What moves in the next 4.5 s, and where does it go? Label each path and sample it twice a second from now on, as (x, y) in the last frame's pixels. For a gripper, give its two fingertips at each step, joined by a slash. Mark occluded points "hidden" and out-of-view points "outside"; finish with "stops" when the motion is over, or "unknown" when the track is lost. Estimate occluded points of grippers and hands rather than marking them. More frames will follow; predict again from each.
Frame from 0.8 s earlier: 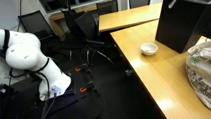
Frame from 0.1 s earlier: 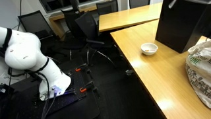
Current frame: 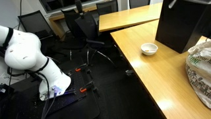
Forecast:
white bowl: (149, 49) (149, 49) (149, 49) (149, 49) (149, 49) (148, 48) (146, 47) (143, 45) (134, 43) (134, 44)
gripper: (84, 19)/(83, 16) (114, 28)/(110, 25) (128, 33)/(124, 31) (139, 38)/(133, 37) (144, 46)/(137, 44) (145, 50)/(140, 49) (145, 48)/(144, 48) (138, 42)/(137, 42) (130, 41)/(129, 41) (129, 42)/(127, 41)

